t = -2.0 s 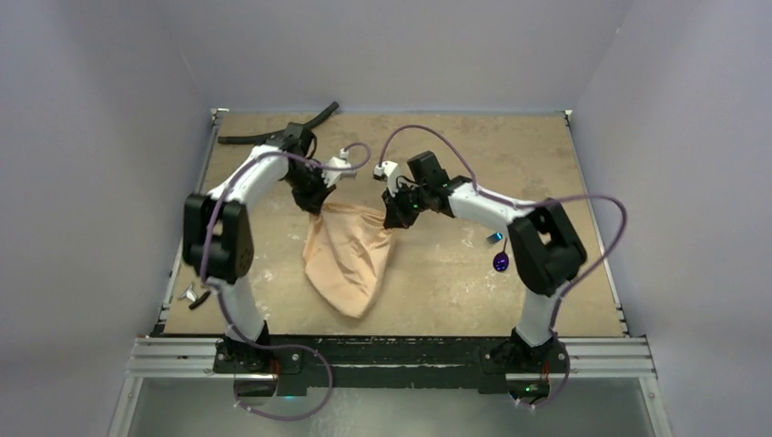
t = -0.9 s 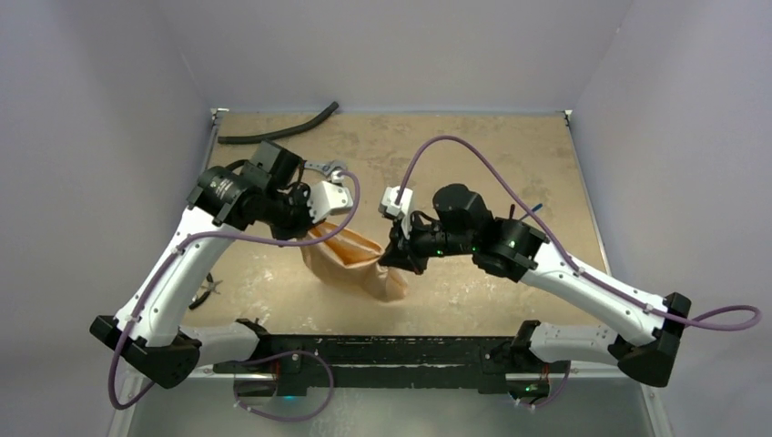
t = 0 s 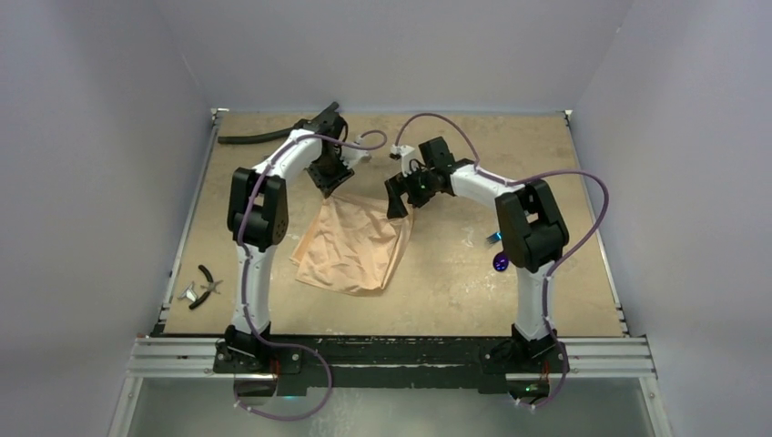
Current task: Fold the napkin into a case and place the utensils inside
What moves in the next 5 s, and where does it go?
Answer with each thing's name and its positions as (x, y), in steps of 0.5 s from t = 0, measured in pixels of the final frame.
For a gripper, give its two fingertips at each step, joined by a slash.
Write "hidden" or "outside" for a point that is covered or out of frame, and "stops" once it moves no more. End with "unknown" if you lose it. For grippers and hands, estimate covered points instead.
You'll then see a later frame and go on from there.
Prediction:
left gripper: (327, 198)/(351, 176) (356, 188)/(380, 165) (387, 194)/(408, 170) (390, 202)/(409, 178) (390, 202)/(408, 178) (390, 207)/(407, 180) (390, 209)/(406, 182) (386, 204)/(402, 176) (385, 204)/(401, 180) (380, 206)/(398, 189) (386, 200)/(401, 177)
right gripper: (388, 182)/(392, 218) (406, 187)/(408, 210) (414, 205)/(415, 213) (405, 213)/(408, 219) (398, 215)/(403, 221) (393, 219)/(399, 226) (393, 222)/(398, 227) (394, 222)/(397, 226) (394, 220)/(396, 224) (398, 215)/(401, 219) (400, 216)/(403, 219)

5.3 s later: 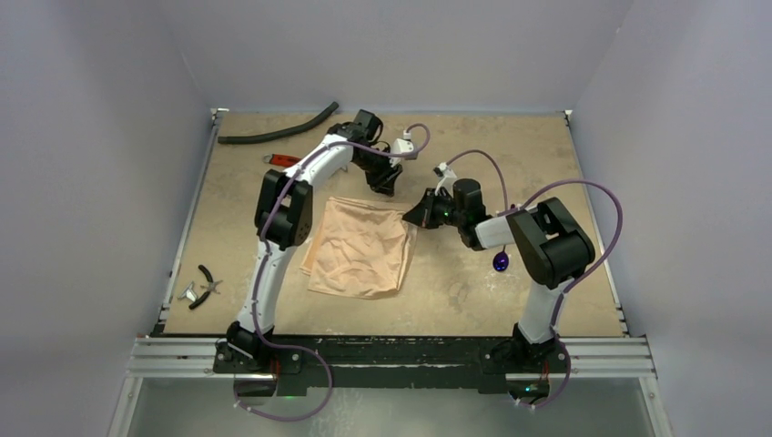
peach cloth napkin: (359, 247) (357, 250) (364, 251) (372, 252) (382, 251) (385, 243) stops
left gripper: (390, 197)/(403, 170) (393, 214)/(407, 186) (392, 212)/(408, 190) (390, 211)/(409, 194) (388, 205)/(402, 180) (387, 201)/(400, 176) (388, 201)/(404, 182) (398, 194)/(413, 173) (406, 199)/(420, 174) (412, 205)/(425, 178) (416, 205)/(428, 177)
right gripper: (402, 216)/(404, 220) (401, 220)/(403, 223) (405, 215)/(407, 218) (409, 210)/(412, 213) (415, 208)/(417, 212) (413, 196)/(415, 200) (413, 193)/(418, 199) (425, 200)/(428, 204) (427, 209)/(430, 213) (425, 216)/(427, 219) (423, 217)/(425, 221)

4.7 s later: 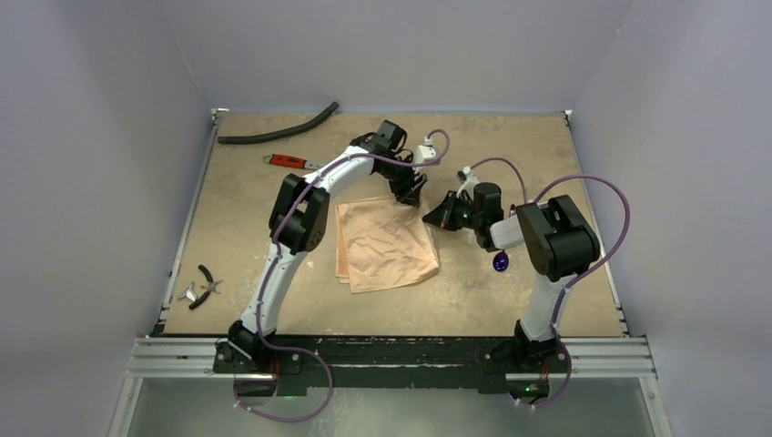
left gripper: (414, 206)/(427, 179) (418, 203)/(429, 176) (418, 205)/(430, 178) (417, 205)/(428, 181) (416, 201)/(422, 193) (414, 195)/(419, 191) stops
right gripper: (423, 217)/(426, 221) (422, 217)/(425, 221) (422, 217)/(425, 221) (422, 217)/(425, 221) (424, 217)/(426, 221) (425, 217)/(427, 221) (428, 218)/(430, 222) (427, 216)/(430, 220) (426, 222)/(429, 226) (419, 252)/(422, 255) (420, 250)/(423, 253)

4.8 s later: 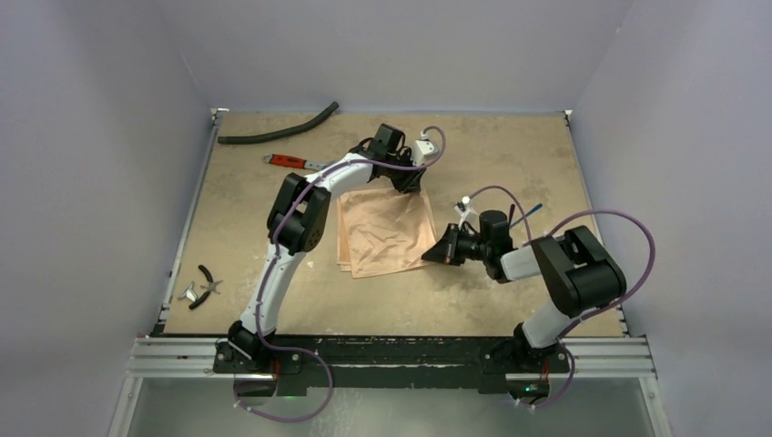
left gripper: (413, 193)/(420, 190) (413, 193)/(420, 190) (400, 188)/(414, 171) (383, 188)/(402, 161) (364, 197)/(385, 172) (345, 205)/(368, 182) (339, 207)/(363, 184) (343, 202)/(365, 178) (323, 204)/(344, 184) (327, 257)/(342, 248) (334, 256)/(349, 253)
right gripper: (421, 255)/(423, 258) (419, 240)/(421, 243) (419, 239)/(422, 242) (425, 225)/(427, 229) (437, 186)/(441, 191) (449, 147)/(454, 153) (444, 156)/(449, 162) (418, 198)/(426, 206) (409, 244)/(419, 252) (410, 261)/(421, 267) (402, 257)/(412, 263)

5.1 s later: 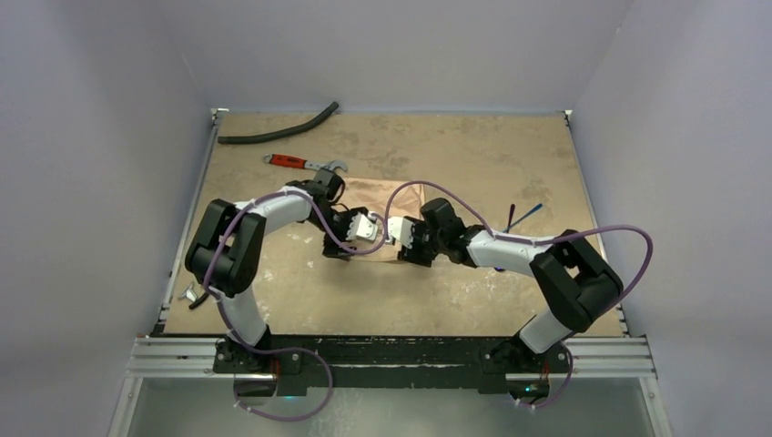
left gripper: (337, 256)/(351, 255) (332, 241)/(342, 239) (330, 229)/(338, 227) (328, 224)/(335, 221) (328, 226)/(335, 221) (329, 227)/(336, 221) stops
right gripper: (399, 256)/(410, 262) (394, 258)/(419, 268) (393, 256)/(416, 265) (393, 250)/(407, 259) (387, 240)/(408, 256) (383, 209)/(390, 214) (398, 214)/(402, 218) (398, 235)/(414, 247) (389, 264)/(419, 277) (383, 269)/(414, 278) (385, 259)/(405, 267)

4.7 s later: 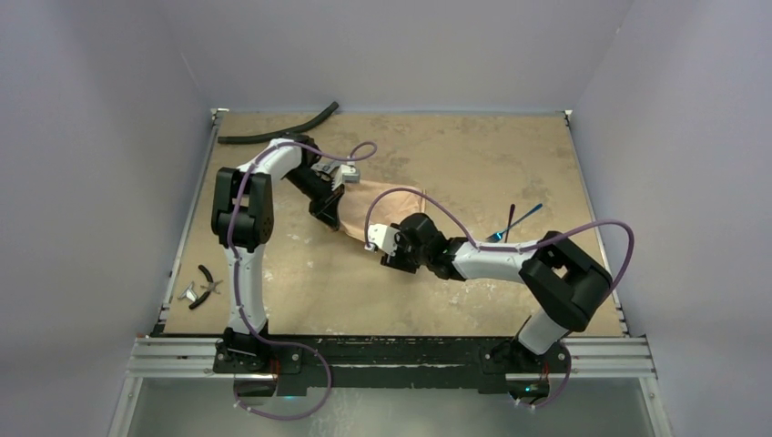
peach cloth napkin: (381, 217) (378, 221) (372, 223) (368, 223) (367, 219) (369, 219) (369, 222) (369, 225) stops
left gripper: (335, 228)/(340, 223) (332, 232)/(338, 216) (344, 215)/(353, 200) (364, 204)/(375, 190) (369, 200)/(382, 185) (368, 200)/(380, 186) (369, 208)/(381, 192) (367, 214)/(379, 194) (361, 219)/(376, 195) (372, 245)/(395, 236) (370, 234)/(393, 227)
right gripper: (382, 262)/(410, 272) (387, 257)/(401, 263) (390, 254)/(399, 259) (395, 251)/(402, 255) (394, 246)/(400, 249) (397, 242)/(401, 245) stops

